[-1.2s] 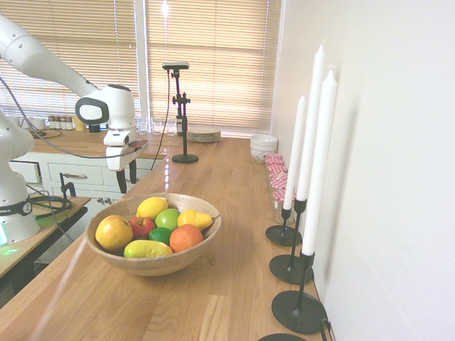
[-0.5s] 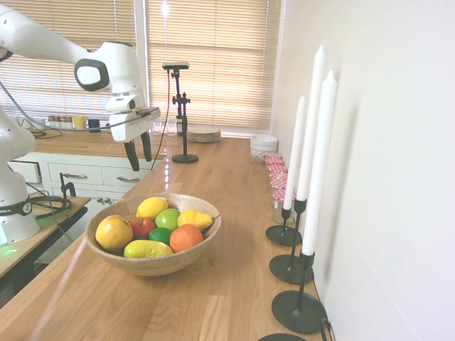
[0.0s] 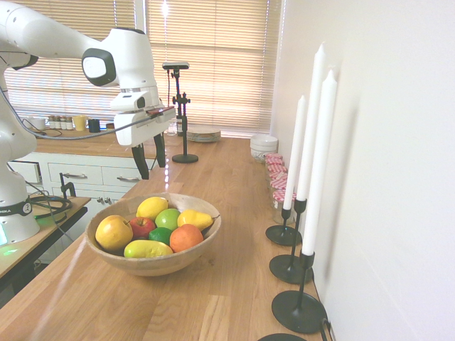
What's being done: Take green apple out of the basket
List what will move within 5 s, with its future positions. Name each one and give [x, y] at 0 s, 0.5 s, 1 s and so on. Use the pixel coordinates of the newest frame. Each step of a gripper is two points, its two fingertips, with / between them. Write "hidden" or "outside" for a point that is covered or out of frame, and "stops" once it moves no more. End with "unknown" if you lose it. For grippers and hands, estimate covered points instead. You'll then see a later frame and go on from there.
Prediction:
green apple: [168, 221] [168, 221] [168, 221] [168, 224] [168, 224] [171, 216] [185, 171] [187, 173] [185, 185] [184, 193] [183, 199]
yellow lemon: [151, 210] [151, 210] [151, 210] [150, 214] [150, 214] [152, 215] [160, 218] stops
yellow pear: [194, 220] [194, 220] [194, 220] [195, 221] [195, 221] [193, 222] [184, 225] stops
robot gripper: [146, 179]/[162, 168] [156, 202]/[172, 187] [164, 224]/[180, 206] [163, 239]/[178, 221] [164, 238]/[178, 222] [168, 228]/[180, 214] [183, 179]/[192, 166] [186, 179]/[192, 167] [184, 191]/[190, 180] [183, 199]/[189, 188] [181, 205]/[188, 194]

